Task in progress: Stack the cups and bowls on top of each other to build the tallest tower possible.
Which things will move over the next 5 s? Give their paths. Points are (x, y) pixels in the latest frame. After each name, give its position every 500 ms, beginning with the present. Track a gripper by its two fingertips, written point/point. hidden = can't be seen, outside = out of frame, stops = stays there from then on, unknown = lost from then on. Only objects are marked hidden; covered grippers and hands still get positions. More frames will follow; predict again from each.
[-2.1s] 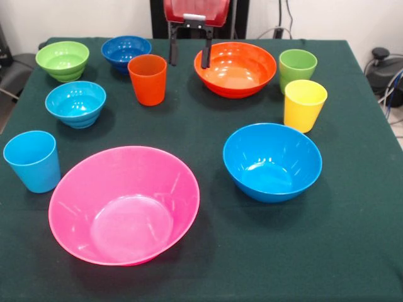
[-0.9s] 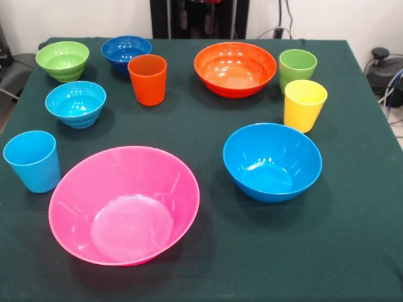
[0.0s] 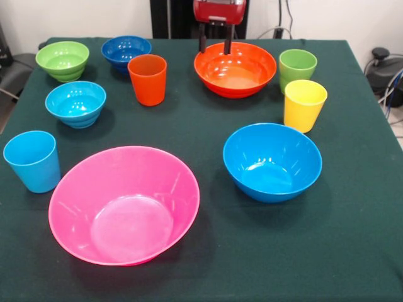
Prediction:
orange bowl: (235, 70) (227, 64) (218, 59) (219, 58) (220, 57) (226, 57) stops
gripper: (225, 55)/(207, 53) (225, 56)/(208, 54) (222, 56)/(205, 54) (214, 55)/(197, 53) (213, 54)/(196, 52) (211, 52)/(193, 49) (209, 48)/(191, 46) (210, 48)/(193, 46) (210, 47)/(193, 45) (204, 44)/(187, 43) (207, 44)/(189, 43)

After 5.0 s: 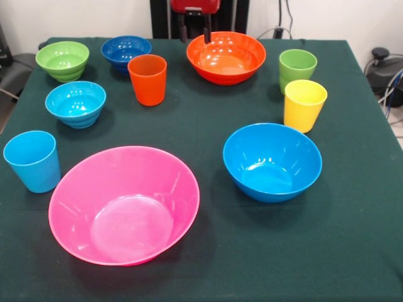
gripper: (206, 43)/(189, 42) (209, 47)/(192, 47) (209, 52)/(193, 52) (209, 52)/(193, 52) (209, 52)/(192, 52) (209, 52)/(193, 52) (208, 52)/(195, 52) (202, 53)/(198, 53) (200, 53)/(197, 53) (194, 48)/(194, 48) (194, 52)/(194, 52)

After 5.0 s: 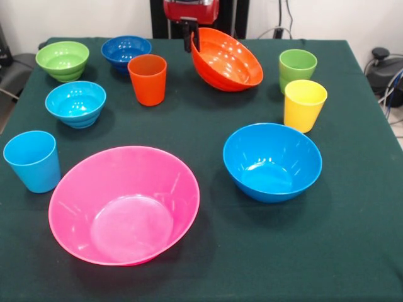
orange bowl: (227, 60) (222, 62) (222, 60) (219, 58) (213, 51) (219, 37) (231, 26) (241, 21) (247, 19) (243, 27) (251, 47)
gripper: (194, 52)/(194, 52) (191, 52)/(191, 52) (191, 50)/(191, 50) (187, 47)/(187, 47) (179, 37)/(179, 37) (185, 21)/(185, 21) (197, 10)/(197, 10) (208, 0)/(208, 0) (218, 1)/(218, 1) (207, 8)/(207, 8) (219, 33)/(219, 33)

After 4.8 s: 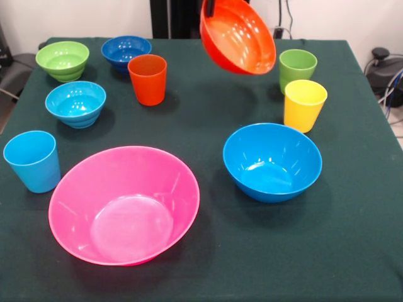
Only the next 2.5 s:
orange bowl: (238, 35) (258, 54) (266, 60) (266, 63) (266, 62) (270, 42)
green cup: (297, 72) (298, 72) (300, 71) (303, 68) (305, 64) (305, 64)
yellow cup: (304, 106) (310, 107) (319, 111) stops
gripper: (206, 15)/(206, 15) (229, 38)/(229, 38) (236, 41)/(236, 41) (236, 44)/(236, 44) (235, 47)/(235, 47) (238, 25)/(238, 25)

